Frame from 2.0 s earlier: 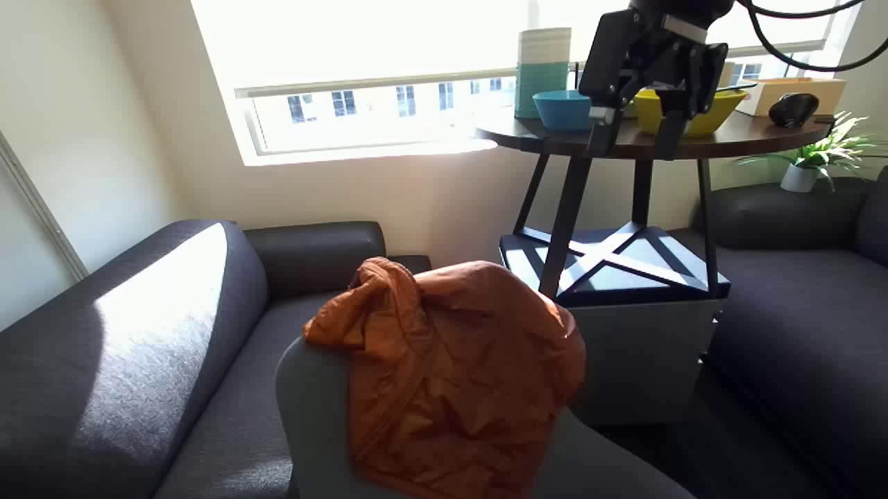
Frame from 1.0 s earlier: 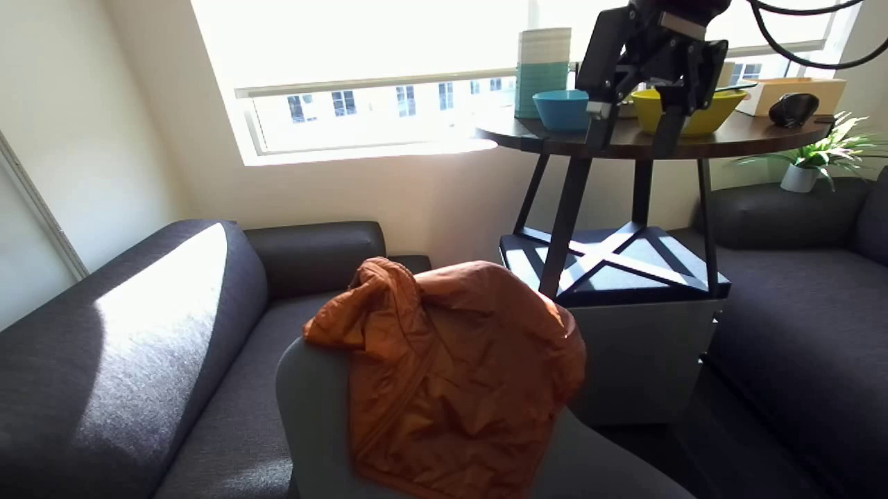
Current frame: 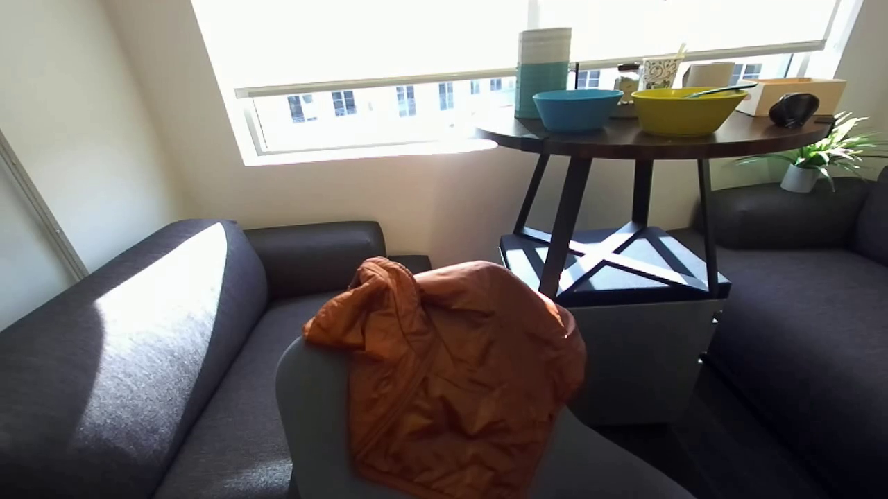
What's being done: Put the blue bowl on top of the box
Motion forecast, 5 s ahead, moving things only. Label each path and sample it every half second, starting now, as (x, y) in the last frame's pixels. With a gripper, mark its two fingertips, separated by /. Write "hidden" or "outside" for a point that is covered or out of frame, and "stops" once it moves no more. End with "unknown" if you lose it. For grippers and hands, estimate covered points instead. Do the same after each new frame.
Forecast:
blue bowl: (577, 109) (577, 109) (577, 109) (577, 109) (577, 109) (577, 109) (577, 109) (577, 109) (578, 109) (581, 107) (584, 91)
gripper: outside (653, 1)/outside (649, 2)/outside (599, 22)/(546, 20) (598, 17)/(547, 20) (608, 36)/(560, 43) (589, 56)/(545, 69) (573, 92)/(535, 109) (566, 105)/(542, 118) (554, 110)/(550, 113) (552, 93)/(549, 95)

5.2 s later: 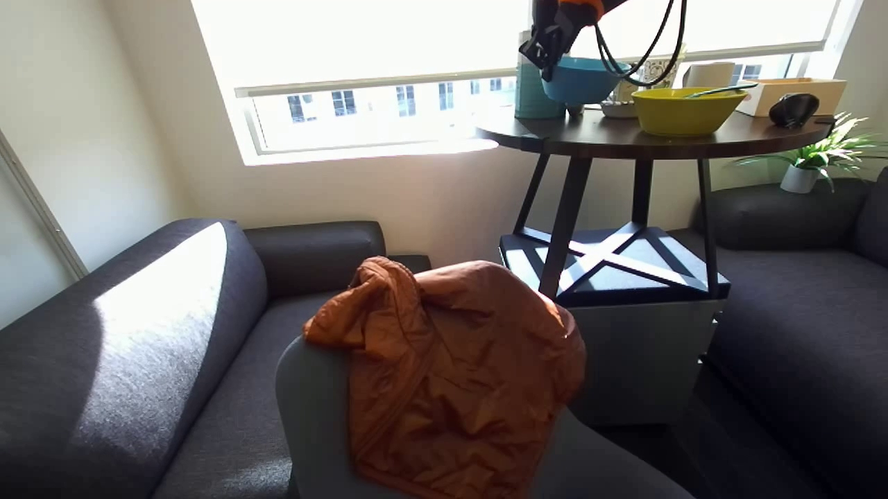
blue bowl: (584, 80) (611, 16) (688, 0) (739, 0) (790, 0) (803, 6) (812, 24) (813, 32) (813, 39) (813, 45) (814, 46)
gripper: (550, 77)/(548, 78) (577, 3)/(575, 4) outside outside outside (756, 7)/(753, 9) (763, 29)/(760, 31) (773, 51)/(770, 53) (761, 45)/(758, 46) stops

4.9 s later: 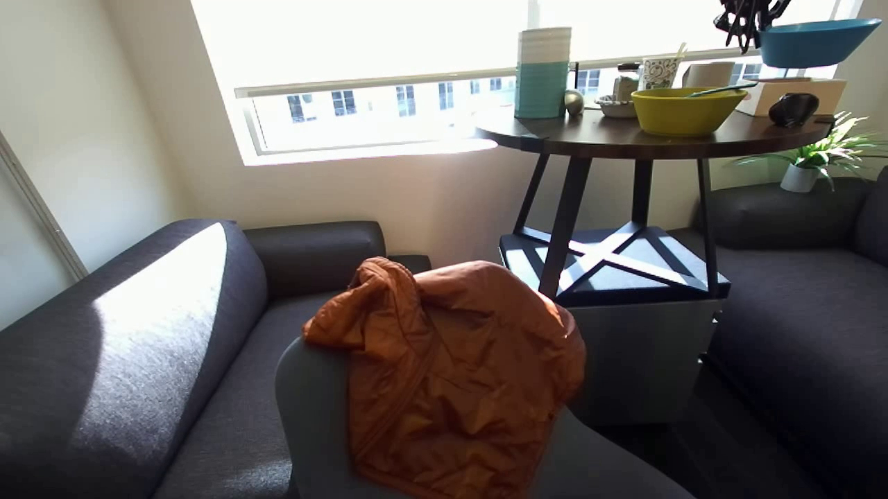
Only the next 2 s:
blue bowl: (817, 43) (806, 53) stops
gripper: (763, 45)/(759, 47) (753, 55)/(750, 56) (760, 54)/(749, 60) (775, 37)/(737, 57) (793, 25)/(742, 56)

